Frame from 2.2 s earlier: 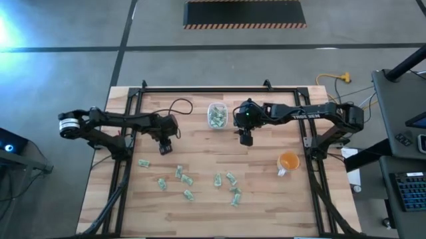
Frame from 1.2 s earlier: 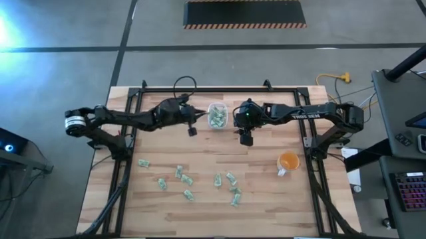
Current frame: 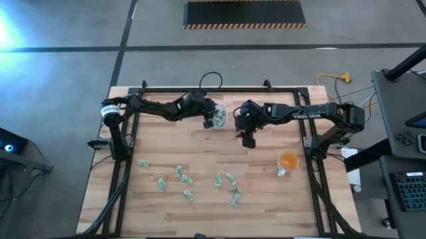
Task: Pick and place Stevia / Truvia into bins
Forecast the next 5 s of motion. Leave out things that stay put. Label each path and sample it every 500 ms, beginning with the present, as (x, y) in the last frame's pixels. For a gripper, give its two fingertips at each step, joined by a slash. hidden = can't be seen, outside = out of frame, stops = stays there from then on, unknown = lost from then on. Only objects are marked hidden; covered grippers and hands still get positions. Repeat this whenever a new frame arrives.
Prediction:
robot's left gripper: (217, 105)/(218, 110) (202, 117)/(203, 125) (189, 127)/(189, 135) stops
robot's right gripper: (236, 137)/(236, 132) (234, 158)/(232, 154) (234, 179)/(231, 174) (232, 182)/(230, 178) (231, 178)/(230, 174) (232, 180)/(230, 174) (232, 179)/(230, 175) (229, 174)/(229, 173) (218, 131)/(218, 130) (217, 109)/(218, 108) (218, 112)/(219, 109)

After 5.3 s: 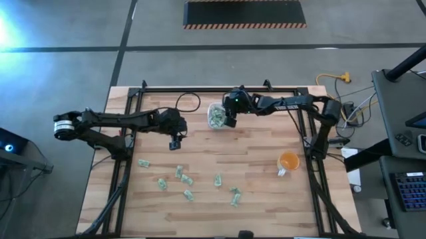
green sweetener packet: (144, 163) (144, 163) (144, 163) hidden hidden hidden hidden hidden hidden (219, 110) (219, 112)
robot's left gripper: (186, 128)/(186, 136) (164, 141)/(167, 148) (146, 152)/(148, 160) (146, 157)/(147, 165) (143, 160)/(144, 167) (143, 161)/(144, 167) (151, 165)/(151, 165) (198, 142)/(198, 142) (214, 112)/(214, 112) (216, 106)/(216, 106) (217, 106)/(217, 109)
robot's right gripper: (222, 111)/(224, 105) (231, 127)/(230, 123) (231, 130)/(231, 125) stops

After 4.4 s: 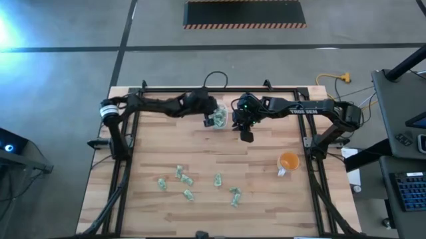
green sweetener packet: (236, 191) (236, 191) (236, 191) (236, 191) (236, 191) (236, 191) (236, 190) (235, 190) (235, 190) (235, 189) (228, 155)
robot's left gripper: (217, 106)/(217, 106) (218, 106)/(218, 107) (212, 103)/(212, 110) (196, 127)/(196, 134) (189, 128)/(188, 135) stops
robot's right gripper: (233, 130)/(233, 128) (233, 130)/(233, 128) (233, 135)/(233, 133) (229, 157)/(228, 155) (228, 180)/(226, 178) (234, 188)/(232, 185) (234, 189)/(233, 186) (233, 189)/(232, 187) (234, 190)/(233, 186) (233, 188)/(233, 188) (218, 157)/(218, 157)

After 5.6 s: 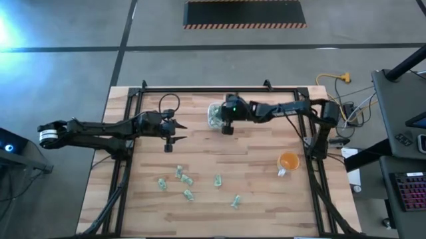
green sweetener packet: (179, 171) (179, 171) (179, 171) (179, 171) (179, 171) (179, 171) (179, 171) (180, 170) (186, 161) (203, 132) (216, 109)
robot's left gripper: (187, 129)/(187, 136) (187, 128)/(187, 135) (187, 128)/(187, 136) (188, 130)/(188, 137) (188, 139)/(188, 146) (183, 162)/(181, 169) (182, 166)/(180, 173) (180, 167)/(180, 169) (187, 158)/(187, 158) (202, 127)/(202, 127) (216, 107)/(216, 107)
robot's right gripper: (217, 115)/(217, 115) (217, 116)/(217, 116) (216, 117)/(216, 115) (221, 116)/(222, 110) (232, 141)/(232, 136) (237, 145)/(237, 140) stops

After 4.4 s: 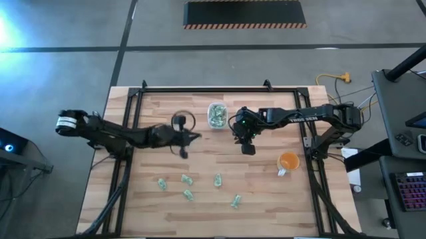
green sweetener packet: (200, 136) (214, 113) (218, 112) stops
robot's left gripper: (200, 134)/(200, 134) (213, 110)/(213, 110) (217, 106)/(217, 106) (215, 106)/(215, 107) (210, 104)/(211, 112) (194, 123)/(195, 132) (186, 130)/(186, 138) stops
robot's right gripper: (235, 143)/(235, 140) (235, 143)/(235, 140) (236, 143)/(235, 141) (236, 143)/(235, 141) (236, 143)/(236, 141) (231, 154)/(229, 151) (225, 179)/(223, 176) (220, 184)/(218, 178) (219, 182)/(217, 175) (217, 180)/(215, 174) (217, 177)/(216, 175)

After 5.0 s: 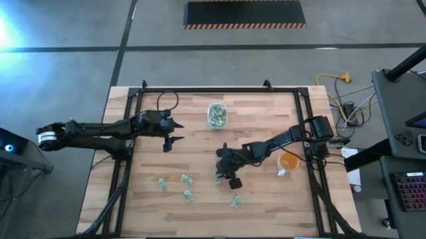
green sweetener packet: (218, 178) (218, 178) (218, 178) (218, 177) (212, 157) (208, 141) hidden hidden hidden hidden (218, 114)
robot's left gripper: (184, 128)/(184, 136) (184, 127)/(184, 136) (184, 127)/(184, 136) (184, 129)/(185, 137) (184, 129)/(185, 137) (184, 129)/(185, 137) (184, 129)/(185, 137) (184, 128)/(185, 137) (184, 130)/(185, 138) (183, 140)/(183, 148) (181, 159)/(179, 168)
robot's right gripper: (217, 177)/(216, 175) (218, 177)/(217, 175) (219, 179)/(217, 174) (218, 176)/(218, 176) (215, 172)/(215, 172) (210, 133)/(210, 133) (219, 111)/(219, 111) (220, 115)/(221, 113) (223, 122)/(224, 115) (229, 151)/(228, 146) (236, 161)/(235, 156)

